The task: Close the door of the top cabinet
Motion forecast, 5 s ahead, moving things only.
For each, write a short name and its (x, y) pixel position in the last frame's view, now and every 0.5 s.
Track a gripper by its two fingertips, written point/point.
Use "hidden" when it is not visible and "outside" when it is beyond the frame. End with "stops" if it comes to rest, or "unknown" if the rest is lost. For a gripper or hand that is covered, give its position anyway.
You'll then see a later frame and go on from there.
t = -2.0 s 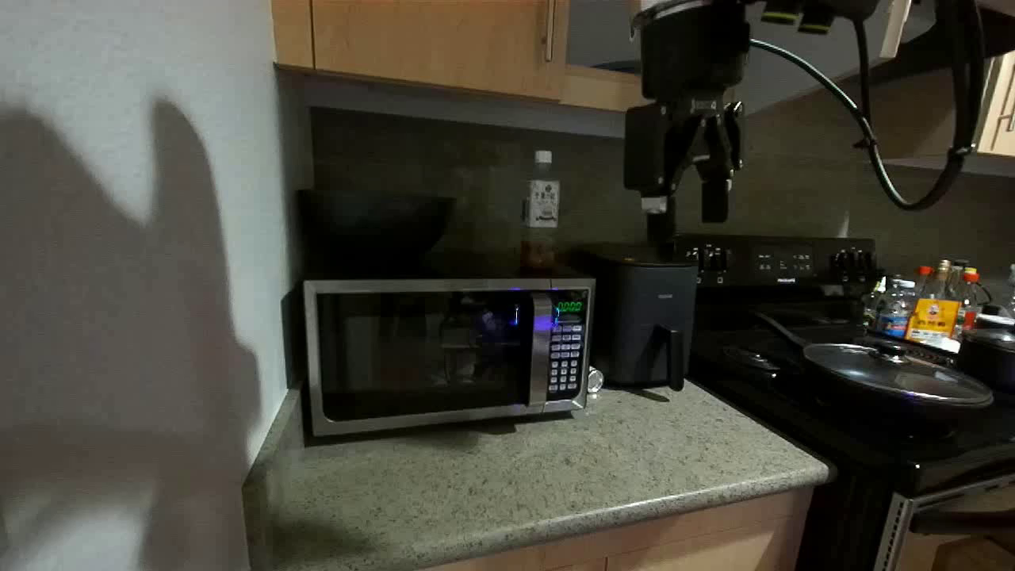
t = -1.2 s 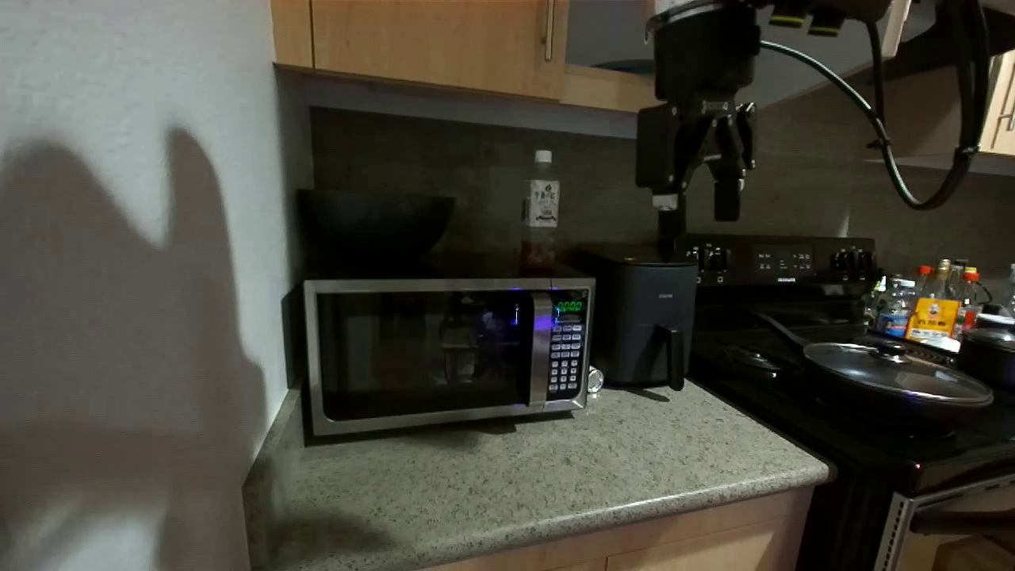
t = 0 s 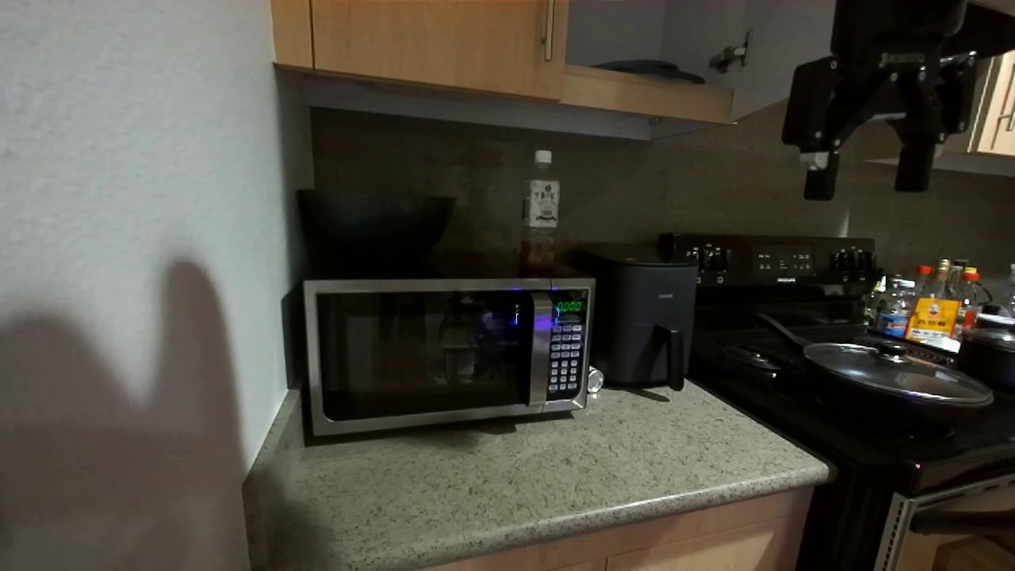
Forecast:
black robot gripper: (818, 198)/(910, 190) (885, 152)/(997, 156) (886, 120)/(989, 132) (826, 80)/(921, 102) (829, 67)/(920, 93) (852, 49)/(938, 79) (845, 53)/(931, 83) (838, 65)/(913, 86) (836, 68)/(910, 86) (836, 66)/(915, 84) (836, 64)/(919, 83)

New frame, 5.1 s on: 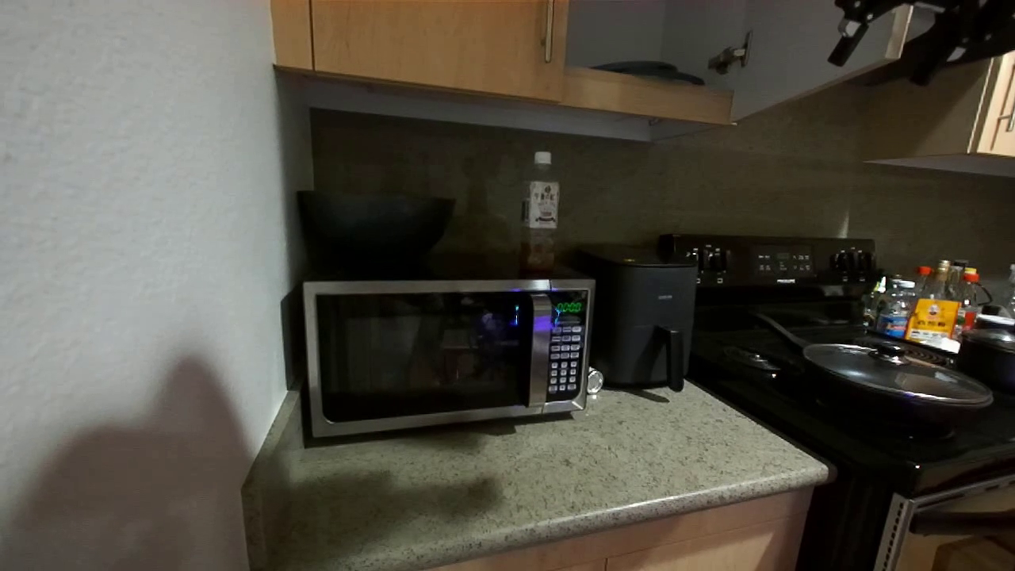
light wooden cabinet door: (817, 46) (817, 46) (817, 46) (817, 46) (817, 46) (817, 46) (817, 46) (817, 46) (814, 46) (811, 46) (793, 46)
black robot gripper: (836, 63)/(920, 82) (796, 22)/(887, 43) (795, 22)/(890, 51) (824, 16)/(921, 48) (845, 17)/(942, 48) outside outside outside outside outside outside

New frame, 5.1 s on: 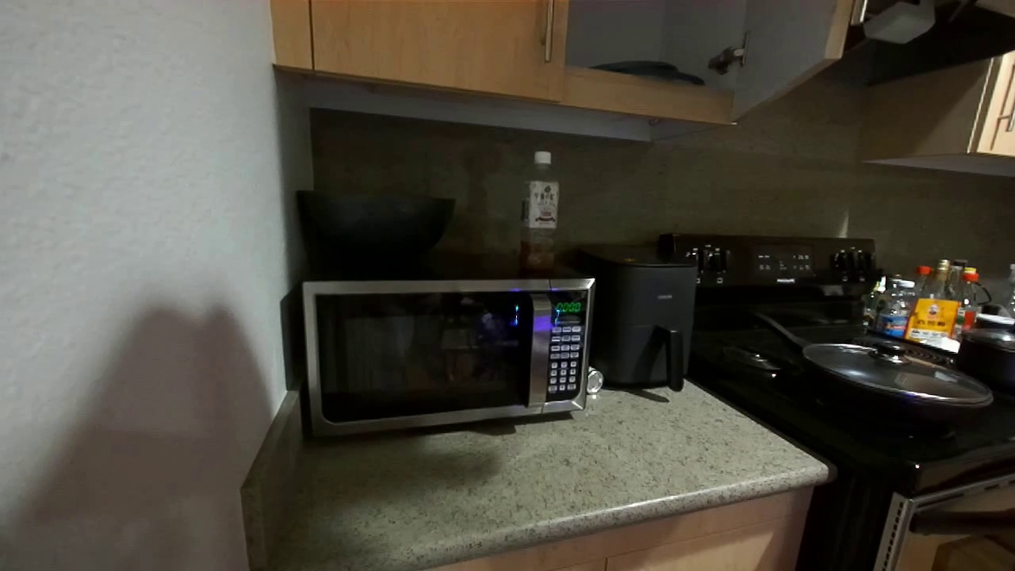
light wooden cabinet door: (790, 46) (770, 46) (769, 46) (769, 46) (769, 46) (765, 46) (753, 47) (716, 49) (691, 50) (680, 52) (668, 54)
black robot gripper: outside outside outside outside outside outside (870, 3)/(995, 89) (803, 1)/(931, 79) (776, 0)/(902, 73) (763, 0)/(888, 73) (739, 1)/(862, 73)

